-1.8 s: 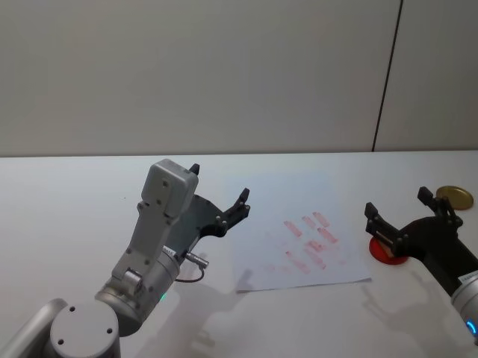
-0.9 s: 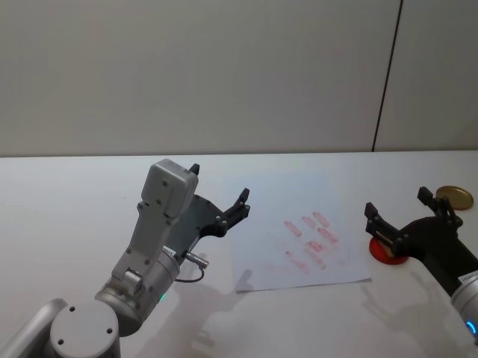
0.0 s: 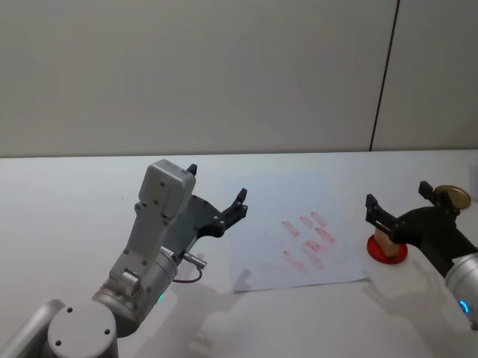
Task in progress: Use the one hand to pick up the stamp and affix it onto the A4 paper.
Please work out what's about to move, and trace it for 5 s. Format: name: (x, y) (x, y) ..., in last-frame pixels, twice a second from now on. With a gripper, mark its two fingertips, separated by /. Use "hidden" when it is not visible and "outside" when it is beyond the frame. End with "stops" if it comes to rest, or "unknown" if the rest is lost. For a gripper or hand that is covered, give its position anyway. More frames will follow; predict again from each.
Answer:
wooden stamp: (389, 242) (389, 242) (389, 242) (389, 242) (389, 241) (390, 241) (391, 242) (390, 241) (381, 221) (360, 199) (335, 205)
right gripper: (370, 198)/(423, 185) (373, 199)/(426, 189) (372, 209)/(423, 201) (367, 219)/(415, 212) (372, 225)/(407, 219) (379, 231)/(400, 226) (382, 234)/(397, 230) (381, 233)/(396, 229) (372, 212)/(387, 208) (350, 190)/(366, 185) (325, 196)/(339, 191)

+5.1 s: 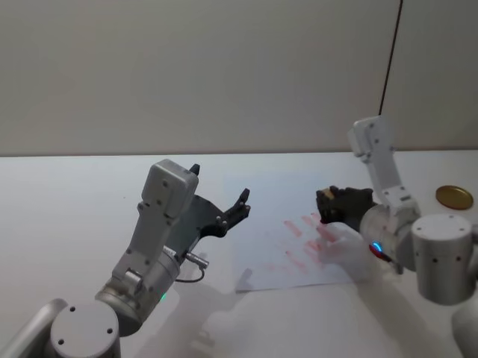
wooden stamp: (329, 207) (302, 219) (297, 220) (297, 221) (298, 223) (296, 223) (293, 208) (318, 183) (356, 172) (388, 201) (397, 225)
right gripper: (320, 197)/(334, 192) (294, 210)/(307, 204) (289, 211)/(302, 206) (288, 212)/(302, 207) (289, 213)/(303, 209) (287, 213)/(300, 209) (282, 199)/(297, 194) (308, 173)/(322, 168) (346, 162)/(361, 157) (379, 192)/(394, 187) (388, 215)/(403, 211)

